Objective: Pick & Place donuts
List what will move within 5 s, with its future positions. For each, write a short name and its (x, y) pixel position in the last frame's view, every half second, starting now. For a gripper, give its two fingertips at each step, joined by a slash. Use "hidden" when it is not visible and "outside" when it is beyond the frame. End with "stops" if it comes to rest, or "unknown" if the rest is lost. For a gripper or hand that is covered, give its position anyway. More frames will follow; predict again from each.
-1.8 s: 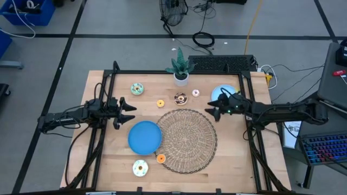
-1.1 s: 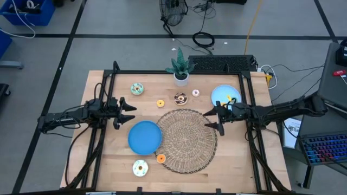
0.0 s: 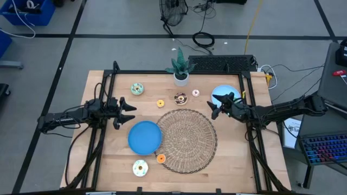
robot's right gripper: (207, 101)/(213, 95) (207, 96)/(213, 91) (203, 88)/(209, 82) (197, 93)/(203, 87) (196, 93)/(202, 88) (194, 94)/(200, 90) stops

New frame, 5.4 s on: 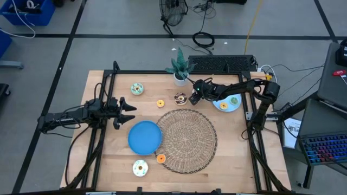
robot's right gripper: (193, 94)/(198, 90) (193, 93)/(197, 90) (192, 92)/(196, 88) (189, 93)/(193, 89) (188, 97)/(192, 93) (193, 98)/(196, 94) (206, 96)/(211, 92) (217, 98)/(222, 95) (224, 99)/(229, 96) (226, 96)/(232, 95) (228, 94)/(233, 93)

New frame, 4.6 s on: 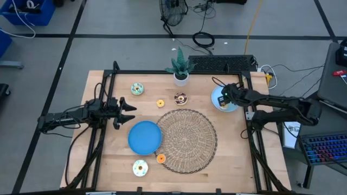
robot's right gripper: (226, 95)/(231, 94) (229, 94)/(234, 93) (227, 93)/(233, 92) (225, 95)/(231, 94) (226, 93)/(231, 92) (227, 93)/(232, 92) (227, 94)/(233, 93) (227, 94)/(233, 93) (228, 93)/(235, 92) (223, 92)/(229, 90) (210, 98)/(212, 94)

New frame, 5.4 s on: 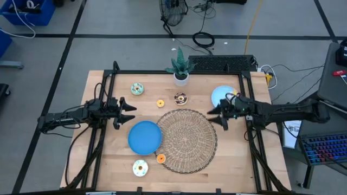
robot's left gripper: (137, 109)/(136, 117) (137, 109)/(136, 117) (137, 109)/(136, 117) (137, 109)/(136, 117) (137, 109)/(136, 116) (137, 109)/(136, 116) (134, 99)/(135, 106) (133, 92)/(138, 95) (135, 90)/(142, 92) (127, 89)/(135, 89) (131, 88)/(138, 89)
robot's right gripper: (208, 120)/(207, 114) (215, 132)/(212, 124) (220, 124)/(219, 116) stops

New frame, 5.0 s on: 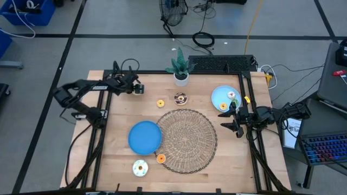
mint green frosted donut: (137, 89) (137, 89) (138, 89) (142, 87) (143, 100) (139, 115) (134, 128) (133, 128) (133, 128) (137, 128) (140, 129)
robot's left gripper: (131, 88)/(138, 89) (133, 88)/(139, 89) (136, 89)/(139, 90) (140, 86)/(142, 86) (145, 96)/(146, 97) (144, 120)/(143, 123) (136, 119)/(135, 122) (133, 118)/(132, 122) (137, 125)/(136, 128) (140, 124)/(139, 126) (143, 125)/(143, 128)

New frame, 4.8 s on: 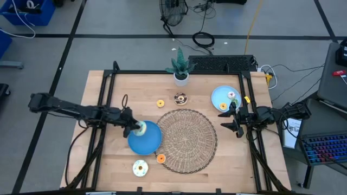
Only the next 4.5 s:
robot's left gripper: (142, 125)/(142, 127) (144, 124)/(145, 126) (144, 126)/(145, 129) (146, 125)/(147, 128) (144, 125)/(145, 128) (143, 124)/(145, 129) (143, 124)/(145, 130) stops

